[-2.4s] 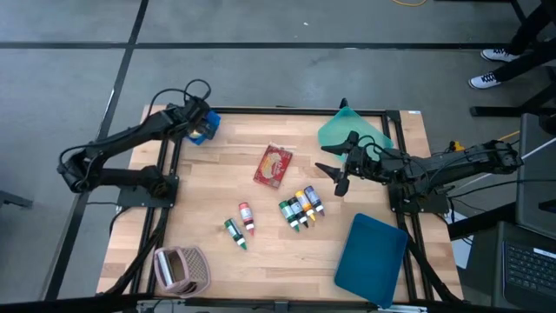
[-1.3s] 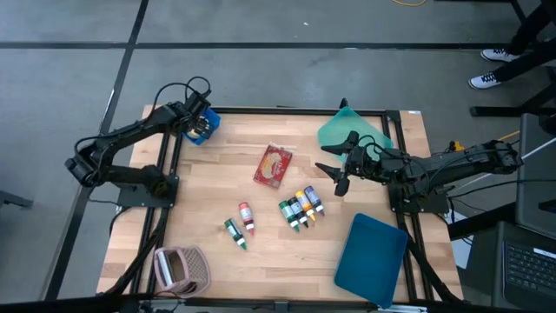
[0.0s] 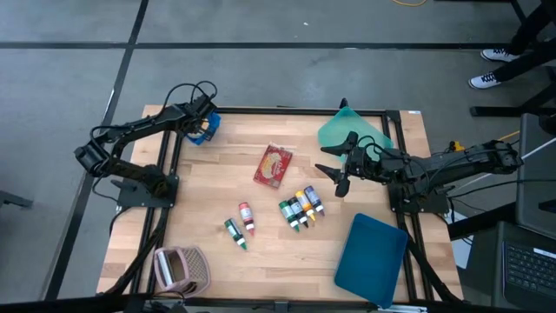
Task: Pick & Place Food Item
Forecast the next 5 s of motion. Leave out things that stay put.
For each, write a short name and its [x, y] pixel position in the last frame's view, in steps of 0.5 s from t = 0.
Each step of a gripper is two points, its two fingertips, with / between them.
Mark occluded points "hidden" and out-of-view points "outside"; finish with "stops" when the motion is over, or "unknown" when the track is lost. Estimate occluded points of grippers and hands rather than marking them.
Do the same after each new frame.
robot's left gripper: [193, 122]/[193, 123] [192, 119]/[198, 123] [187, 120]/[196, 126] [191, 124]/[192, 125] [191, 122]/[191, 122] [199, 121]/[199, 121] [200, 128]/[200, 128] [199, 128]/[201, 130] [197, 120]/[203, 128] [197, 119]/[204, 126] [204, 124]/[210, 132]

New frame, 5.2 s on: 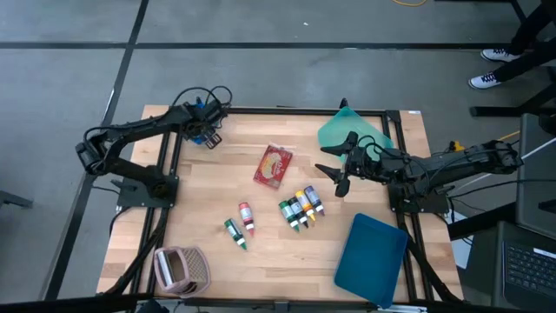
robot's left gripper: [199, 122]/[206, 129] [197, 118]/[204, 125] [193, 119]/[200, 125] [196, 122]/[197, 122] [194, 121]/[195, 121] [192, 118]/[192, 119] [194, 118]/[194, 118] [192, 117]/[193, 118] [193, 113]/[197, 116] [219, 109]/[223, 114] [244, 135]/[246, 142]

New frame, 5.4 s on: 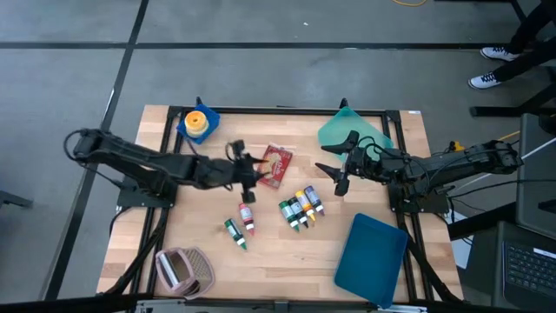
red food packet: [273, 166] [273, 166] [273, 166] [273, 166] [273, 166] [273, 162] [288, 163] [299, 163] [298, 151] [301, 148] [304, 148]
robot's left gripper: [268, 161]/[270, 170] [277, 183]/[277, 193] [273, 184]/[273, 194] [272, 185]/[272, 195] [272, 176]/[272, 186] [272, 176]/[272, 177] [287, 171]/[287, 172] [301, 156]/[301, 156] [295, 141]/[295, 141] [297, 142]/[297, 142] [300, 137]/[300, 137]
robot's right gripper: [315, 163]/[319, 148] [315, 163]/[319, 148] [315, 163]/[319, 148] [315, 163]/[319, 148] [315, 163]/[319, 148] [315, 163]/[319, 148] [317, 158]/[321, 144] [324, 156]/[331, 141] [322, 162]/[328, 147] [317, 166]/[320, 151] [317, 167]/[320, 152]

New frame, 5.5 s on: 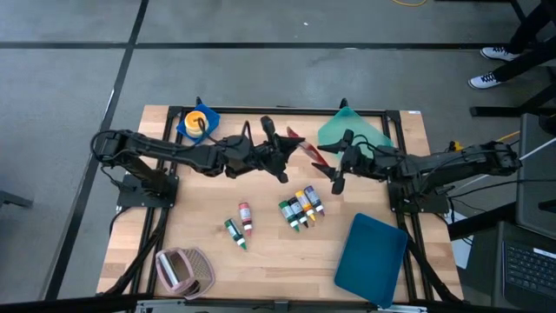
red food packet: [308, 148] [308, 147] [312, 140] [325, 133] [340, 126] [352, 122] [349, 129] [346, 136] [345, 140] stops
robot's left gripper: [304, 139]/[304, 139] [304, 141]/[304, 141] [302, 146]/[302, 148] [291, 165]/[291, 172] [287, 173]/[287, 179] [286, 175]/[286, 181] [286, 175]/[286, 182] [287, 174]/[287, 181] [289, 186]/[290, 193] [278, 183]/[279, 189] [271, 187]/[271, 193]
robot's right gripper: [312, 163]/[315, 148] [312, 158]/[314, 150] [315, 147]/[316, 147] [331, 136]/[331, 136] [352, 133]/[352, 133] [357, 133]/[360, 131] [348, 133]/[360, 127] [330, 134]/[341, 126] [314, 154]/[322, 145] [299, 180]/[305, 171] [303, 184]/[312, 176]

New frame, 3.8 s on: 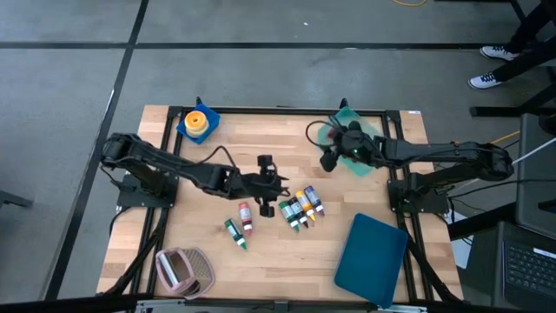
blue paint bottle: [314, 200] [314, 200] [314, 200] [314, 200] [313, 200] [314, 201] [318, 201] [346, 229] [366, 247] hidden hidden
robot's left gripper: [287, 179]/[288, 186] [279, 184]/[280, 191] [275, 185]/[276, 192] [261, 183]/[261, 189] [260, 188]/[260, 195] stops
robot's right gripper: [318, 145]/[326, 136] [307, 170]/[313, 161] [293, 184]/[301, 176] [306, 192]/[315, 184] [309, 201]/[318, 194] [310, 197]/[313, 195] [312, 201]/[314, 199] [349, 235]/[352, 232] [371, 247]/[374, 244] [375, 245]/[378, 242] [373, 245]/[381, 237]

